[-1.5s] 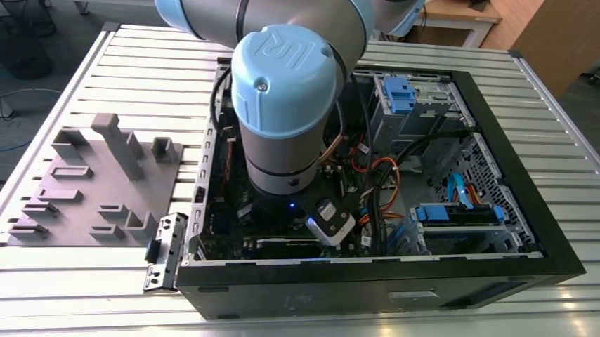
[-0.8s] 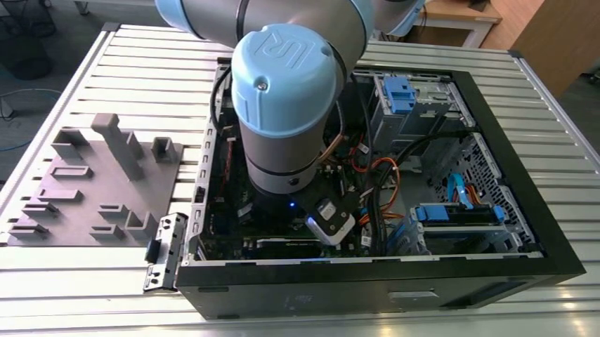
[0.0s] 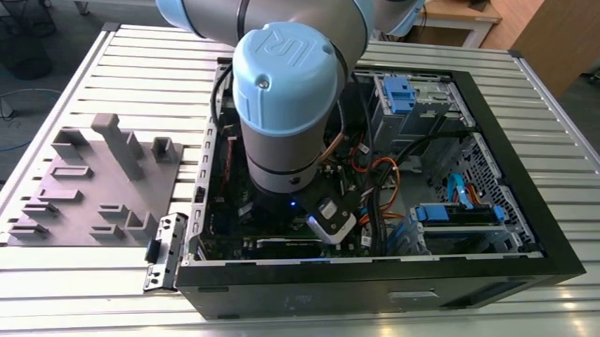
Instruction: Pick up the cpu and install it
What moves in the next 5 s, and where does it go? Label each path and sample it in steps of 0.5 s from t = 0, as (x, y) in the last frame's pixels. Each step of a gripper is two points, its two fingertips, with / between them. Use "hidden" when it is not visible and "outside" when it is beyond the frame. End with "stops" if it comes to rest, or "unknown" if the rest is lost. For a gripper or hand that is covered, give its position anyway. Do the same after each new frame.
gripper: (286, 226)/(286, 226) (287, 225)/(287, 225) (288, 224)/(288, 224) (292, 224)/(292, 224) (298, 221)/(297, 221) (301, 216)/(301, 216) (301, 216)/(301, 216) (302, 213)/(301, 213) (302, 209)/(302, 209) (304, 207)/(304, 207) (310, 205)/(310, 205)

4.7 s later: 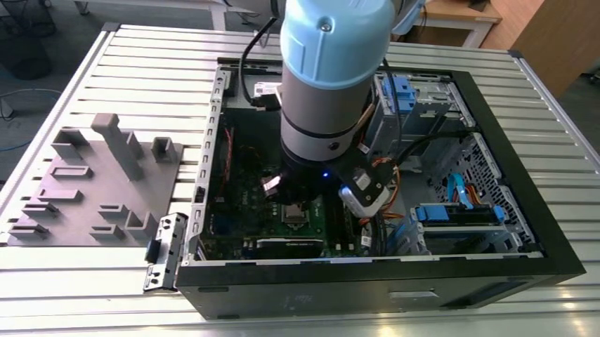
gripper: (306, 207)/(306, 207) (313, 204)/(313, 204) (315, 200)/(315, 200) (316, 198)/(316, 198) (317, 195)/(317, 195) (318, 192)/(318, 193) (319, 189)/(319, 189) (319, 185)/(319, 185) (319, 182)/(319, 182) stops

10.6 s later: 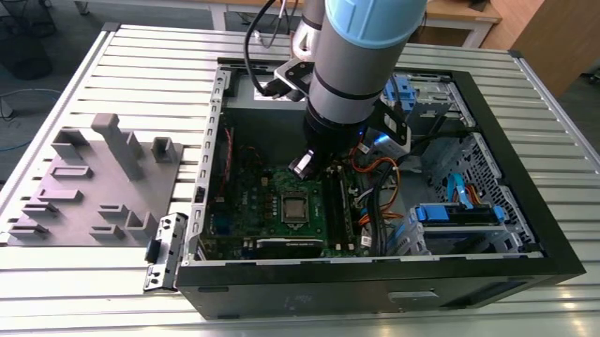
gripper: (318, 177)/(318, 177) (318, 177)/(318, 177) (314, 179)/(314, 179) (306, 181)/(306, 181) (301, 185)/(301, 185) stops

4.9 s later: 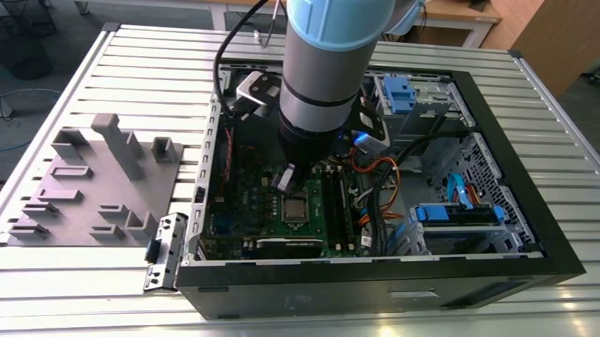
gripper: (298, 188)/(298, 188) (298, 188)/(298, 188) (298, 188)/(298, 188) (298, 187)/(298, 188) (299, 183)/(299, 183) (300, 177)/(299, 178) (300, 176)/(300, 176) (300, 175)/(300, 175) (306, 173)/(306, 173) (313, 168)/(313, 168) (317, 162)/(317, 163)

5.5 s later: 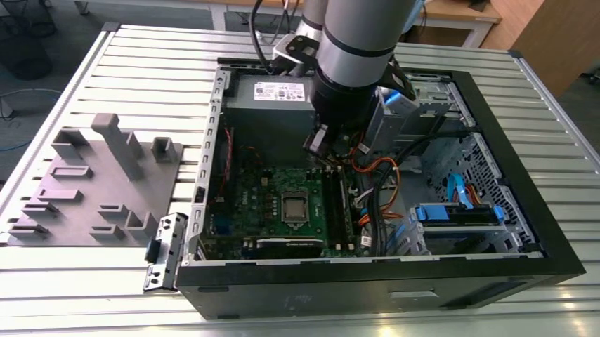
gripper: (322, 157)/(322, 157) (322, 158)/(322, 158) (321, 159)/(321, 160) (321, 161)/(321, 162) (321, 163)/(321, 164) (321, 164)/(320, 164) (320, 166)/(320, 166) (319, 169)/(319, 169) (319, 171)/(319, 172) (319, 173)/(319, 174) (319, 176)/(319, 177)

